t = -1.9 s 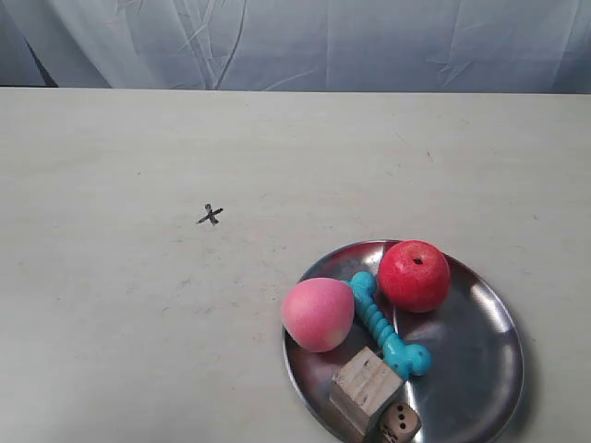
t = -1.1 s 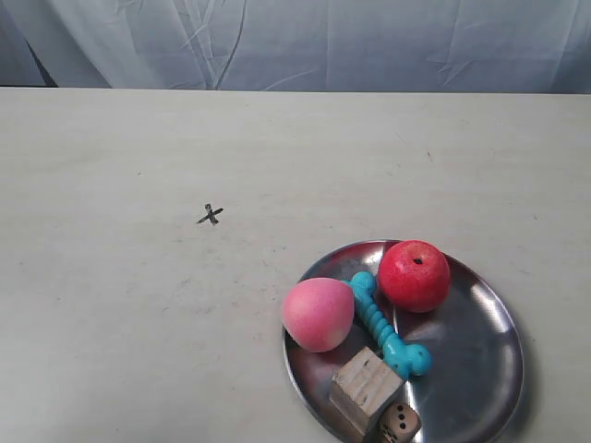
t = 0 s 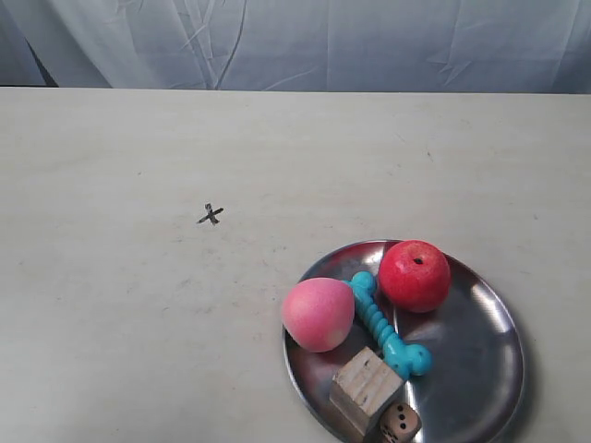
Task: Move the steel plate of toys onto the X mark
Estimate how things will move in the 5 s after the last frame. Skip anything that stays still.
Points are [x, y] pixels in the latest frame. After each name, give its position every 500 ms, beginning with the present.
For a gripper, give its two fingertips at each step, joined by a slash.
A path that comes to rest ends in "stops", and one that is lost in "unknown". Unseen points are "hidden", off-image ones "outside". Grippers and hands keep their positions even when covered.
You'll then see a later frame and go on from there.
robot's left gripper: outside outside outside outside [192, 211]/[192, 211] [227, 244]/[227, 243] [218, 296]/[227, 286] [222, 323]/[245, 304] [221, 324]/[245, 306] [261, 340]/[287, 325] [270, 331]/[292, 317]
robot's right gripper: outside [547, 200]/[548, 200] [519, 238]/[519, 238] [498, 236]/[498, 236] [529, 286]/[529, 286] [530, 313]/[530, 313] [541, 329]/[541, 329] [532, 324]/[551, 331] [512, 334]/[554, 352] [506, 334]/[548, 354] [489, 338]/[531, 353]

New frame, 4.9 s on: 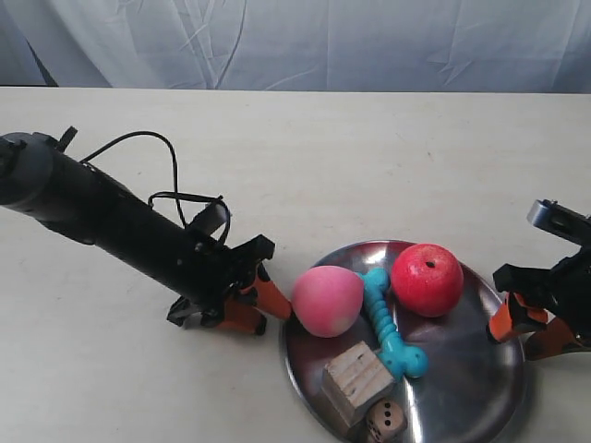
round steel plate of toys: [404, 345] [407, 346] [408, 346] [407, 346] [400, 344] [396, 341] [391, 334] [380, 315] [368, 296] [337, 272] [276, 239]
robot's left gripper: [269, 331]/[294, 315] [298, 343]/[314, 339] [291, 350]/[307, 345] [288, 357]/[304, 352] [288, 357]/[304, 352] [288, 356]/[304, 351] [290, 350]/[295, 348] [277, 336]/[282, 335] [279, 297]/[284, 297] [250, 277]/[254, 276] [198, 251]/[202, 249]
robot's right gripper: [489, 338]/[531, 353] [488, 337]/[529, 353] [494, 345]/[515, 353] [524, 367]/[548, 375] [499, 361]/[515, 368] [503, 361]/[509, 364] [496, 355]/[501, 357] [482, 351]/[485, 352] [474, 323]/[476, 324] [435, 307]/[437, 309] [379, 256]/[381, 257]

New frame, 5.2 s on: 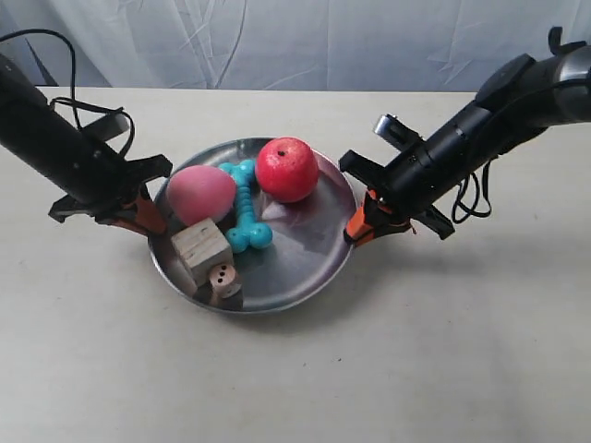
round steel plate of toys: [252, 225] [228, 224] [215, 222] [217, 221] stops
robot's left gripper: [167, 235]/[171, 234] [130, 211]/[136, 209] [138, 229]/[144, 227] [134, 227]/[159, 219] [136, 227]/[161, 220] [99, 219]/[128, 215] [102, 195]/[111, 194] [68, 94]/[69, 94] outside outside outside
robot's right gripper: [343, 241]/[345, 242] [295, 216]/[297, 218] [297, 240]/[299, 241] [295, 234]/[299, 237] [274, 221]/[306, 241] [280, 225]/[314, 243] [327, 224]/[347, 228] [386, 155]/[387, 155] [485, 77]/[486, 77] [566, 116]/[566, 116] [587, 110]/[588, 110]

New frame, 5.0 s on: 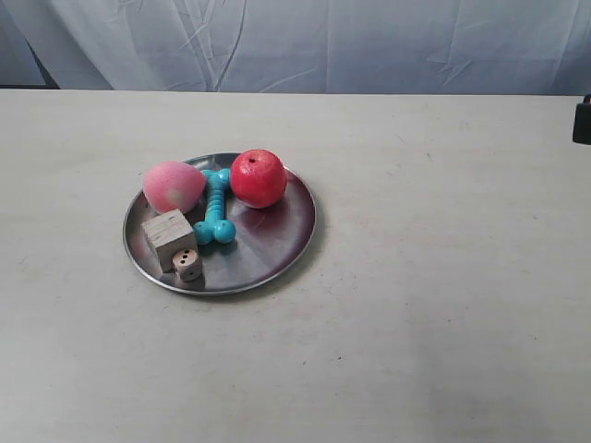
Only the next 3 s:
robot's right gripper: [587, 110]/[588, 110] outside outside stops

